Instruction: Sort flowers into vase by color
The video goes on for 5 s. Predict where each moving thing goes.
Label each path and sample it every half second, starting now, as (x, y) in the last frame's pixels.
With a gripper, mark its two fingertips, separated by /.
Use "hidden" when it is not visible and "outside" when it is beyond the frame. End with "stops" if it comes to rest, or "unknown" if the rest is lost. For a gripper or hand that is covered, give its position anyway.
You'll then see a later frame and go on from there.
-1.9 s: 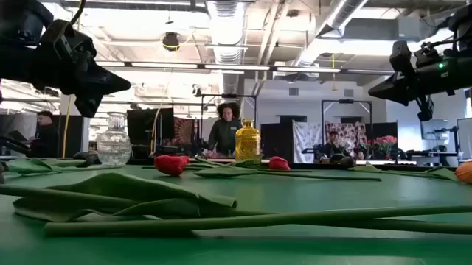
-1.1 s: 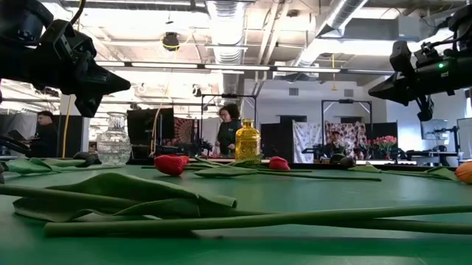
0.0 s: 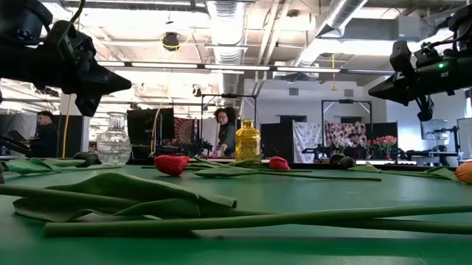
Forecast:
robot's left gripper: (130, 87)/(130, 87) (130, 93)/(130, 93) (133, 65)/(133, 65) (146, 34)/(146, 32) (173, 35)/(171, 25) (175, 46)/(175, 35) (172, 51)/(178, 38) (170, 55)/(176, 42) (160, 68)/(160, 58) (156, 71)/(154, 61) (155, 72)/(155, 61)
robot's right gripper: (369, 94)/(370, 96) (369, 94)/(370, 96) (370, 92)/(372, 94) (362, 62)/(362, 64) (337, 28)/(337, 31) (278, 10)/(278, 13) (308, 45)/(306, 51) (292, 56)/(288, 66) (266, 119)/(263, 124) (262, 171)/(263, 169) (257, 172)/(257, 170)

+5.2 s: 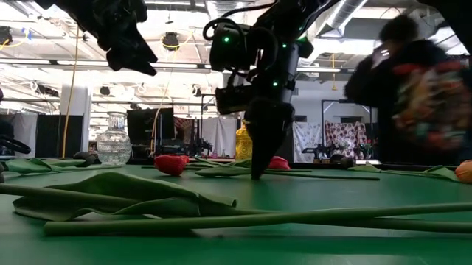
red tulip: (247, 172) (249, 173) (233, 120) (214, 49) hidden (233, 24) (242, 33) (250, 43) (252, 49) stops
robot's left gripper: (154, 73)/(155, 62) (150, 78)/(151, 68) (149, 72)/(151, 62) (133, 47)/(137, 38) (121, 60)/(127, 49) (116, 69)/(123, 57) (114, 78)/(124, 68) (124, 82)/(136, 73) (132, 88)/(144, 80) (135, 89)/(147, 81) (136, 88)/(148, 79)
robot's right gripper: (256, 177)/(257, 175) (272, 191)/(272, 191) (240, 137)/(240, 137) (213, 45)/(214, 46) outside (219, 7)/(219, 8) (248, 32)/(248, 32) (247, 44)/(248, 44) (250, 54)/(250, 54) (248, 56)/(248, 56) (244, 71)/(244, 71)

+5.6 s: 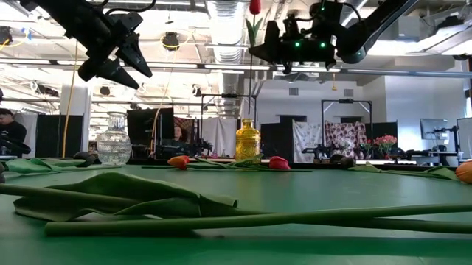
red tulip: (251, 46) (250, 54) (249, 68) (247, 87) (246, 100) (242, 101) stops
red tulip: (31, 168) (31, 168) (31, 168) (31, 168) (31, 168) (31, 168) (31, 168) (31, 168) (31, 165) (31, 148) (71, 77)
robot's left gripper: (139, 86)/(150, 77) (139, 86)/(150, 76) (139, 86)/(151, 76) (139, 86)/(150, 76) (141, 86)/(150, 76) (145, 80)/(147, 67) (83, 138)/(98, 135) (75, 155)/(91, 157) (59, 175)/(71, 177) (81, 158)/(81, 158) (140, 77)/(140, 77)
robot's right gripper: (249, 51)/(250, 51) (249, 58)/(249, 58) (247, 67)/(248, 68) (246, 78)/(248, 81) (248, 94)/(255, 100) (261, 87)/(262, 96) (263, 75)/(263, 87) (276, 82)/(274, 94) (284, 86)/(281, 97) (283, 86)/(279, 96) (240, 57)/(231, 58)

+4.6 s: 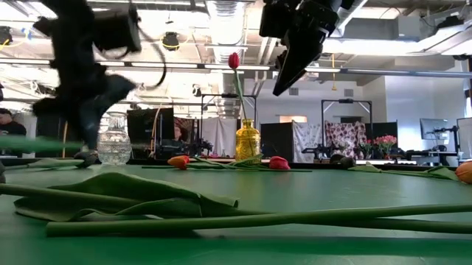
red tulip: (31, 145) (82, 60) (129, 14) (174, 4) (192, 5) (203, 8) (226, 10) (251, 11) (267, 20) (260, 38) (254, 51)
robot's left gripper: (98, 143)/(98, 143) (143, 66)/(143, 66) (173, 21)/(173, 21) (196, 12)/(196, 12) (210, 8)/(210, 8) (211, 13)/(211, 13) (205, 15)/outside (187, 13)/outside (190, 31)/(194, 16) stops
robot's right gripper: (280, 84)/(275, 94) (228, 43)/(217, 38) (207, 20)/(202, 4) (208, 22)/(202, 4) (209, 24)/(204, 12) (211, 26)/(210, 24) (220, 23)/(219, 22) outside (259, 26)/(260, 27) (250, 57)/(250, 57) (247, 68)/(247, 69)

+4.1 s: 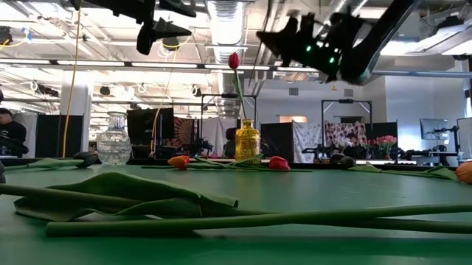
red tulip: (264, 28) (259, 41) (253, 54) (251, 62) (250, 73) (244, 100) stops
robot's left gripper: (190, 33)/(195, 18) (190, 33)/(195, 18) (190, 33)/(195, 18) (191, 32)/(195, 16) (191, 31)/(195, 15) (191, 33)/(194, 17) (192, 59)/(196, 48) (192, 128)/(196, 127) (192, 144)/(194, 145) (172, 149)/(173, 152) (163, 150)/(161, 152)
robot's right gripper: (256, 34)/(256, 35) (249, 59)/(249, 59) (247, 69)/(248, 69) (245, 78)/(246, 78) (244, 82)/(246, 85) (248, 86)/(252, 93) (265, 72)/(266, 81) (265, 62)/(264, 75) (269, 64)/(266, 78) stops

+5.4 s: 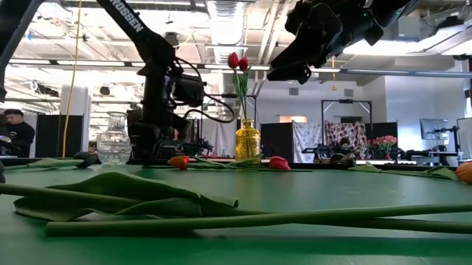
red tulip: (230, 164) (230, 164) (234, 158) (247, 133) (255, 135) (256, 151) (255, 165) stops
robot's left gripper: (151, 163)/(146, 165) (148, 168)/(146, 169) (149, 154)/(149, 154) (167, 113)/(167, 113) (182, 96)/(182, 96) (210, 78)/(210, 78) (212, 75)/(212, 75) (221, 102)/(223, 99) (221, 163)/(226, 165) (222, 171)/(227, 171) (221, 172)/(221, 173)
robot's right gripper: (271, 65)/(267, 79) (271, 63)/(267, 77) (271, 63)/(267, 77) (266, 60)/(266, 77) (256, 10)/(255, 42) (244, 41)/(250, 69) (226, 92)/(231, 93) (269, 123)/(278, 129) (290, 123)/(298, 131) stops

